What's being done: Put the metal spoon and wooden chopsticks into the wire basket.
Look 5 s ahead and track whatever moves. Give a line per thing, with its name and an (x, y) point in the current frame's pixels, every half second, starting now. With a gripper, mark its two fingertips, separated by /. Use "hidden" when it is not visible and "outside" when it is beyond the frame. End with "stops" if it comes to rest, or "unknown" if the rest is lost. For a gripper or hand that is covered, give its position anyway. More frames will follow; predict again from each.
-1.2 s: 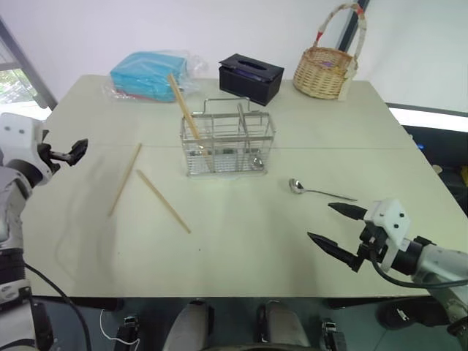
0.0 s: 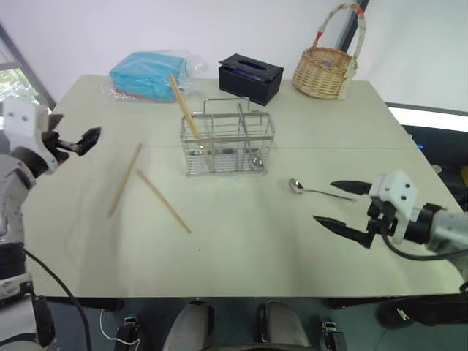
metal spoon: (317, 190) (317, 190) (317, 190) (313, 191) (297, 183) (269, 159) (242, 135) (241, 133) (242, 131) stops
left gripper: (101, 127)/(64, 115) (192, 186)/(177, 154) (218, 201)/(211, 164) (220, 193)/(212, 155) (218, 180)/(208, 144) (212, 168)/(199, 132) (206, 156)/(191, 121) (190, 149)/(170, 120) (160, 151)/(136, 136) (137, 156)/(109, 152) (128, 155)/(110, 152)
right gripper: (313, 216)/(330, 184) (314, 192)/(323, 165) (312, 192)/(319, 173) (309, 195)/(313, 185) (295, 181)/(297, 179) (267, 147)/(268, 144) (238, 112)/(240, 110) (233, 117)/(256, 97) (258, 162)/(272, 132) (279, 200)/(287, 162) (283, 197)/(294, 161)

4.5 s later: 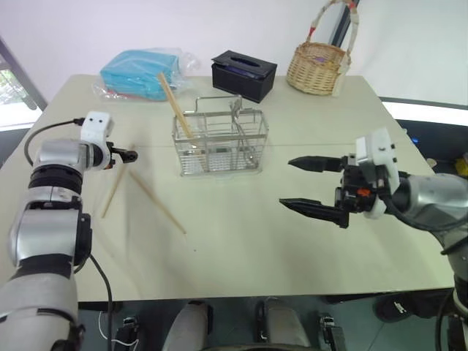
wooden chopstick: (121, 181) (116, 176) (112, 171) (115, 104) (158, 40) (205, 73) (214, 118) (218, 127) (219, 127) (222, 127) (226, 127)
wooden chopstick: (162, 202) (162, 202) (162, 202) (162, 202) (162, 202) (162, 202) (162, 202) (162, 202) (162, 202) (142, 156) (117, 99)
left gripper: (137, 156)/(109, 152) (128, 155)/(110, 152) (119, 153)/(111, 152) (113, 82)/(109, 81) (155, 11)/(150, 11) (204, 33)/(192, 32) (196, 45)/(164, 41) (166, 95)/(133, 100) (161, 171)/(134, 180) (134, 127)/(115, 133) (97, 66)/(88, 69)
right gripper: (279, 200)/(287, 162) (283, 197)/(294, 161) (287, 194)/(300, 160) (289, 192)/(305, 160) (292, 190)/(309, 159) (294, 186)/(312, 157) (293, 183)/(312, 153) (288, 185)/(306, 156) (283, 192)/(300, 164) (285, 190)/(302, 161) (287, 186)/(304, 157)

